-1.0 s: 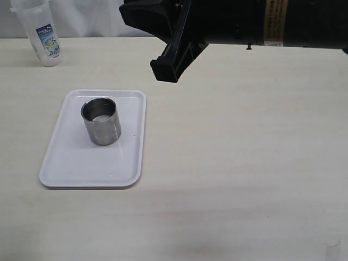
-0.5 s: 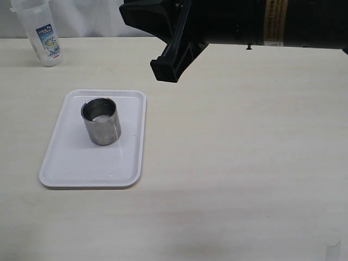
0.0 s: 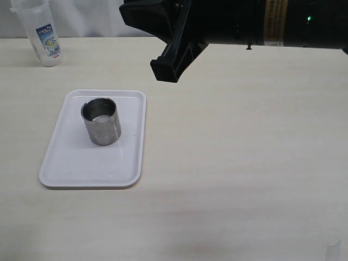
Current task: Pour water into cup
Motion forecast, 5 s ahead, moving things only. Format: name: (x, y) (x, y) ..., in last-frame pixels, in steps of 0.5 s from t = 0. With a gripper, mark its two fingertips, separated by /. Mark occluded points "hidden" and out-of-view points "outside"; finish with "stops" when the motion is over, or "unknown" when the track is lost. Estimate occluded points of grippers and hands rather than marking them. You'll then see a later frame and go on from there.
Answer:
robot's right gripper: (85, 15)/(88, 12) (85, 15)/(88, 12) (86, 15)/(88, 12) outside (267, 71)/(270, 68) (322, 112)/(326, 109) (322, 140)/(325, 137) outside outside outside outside

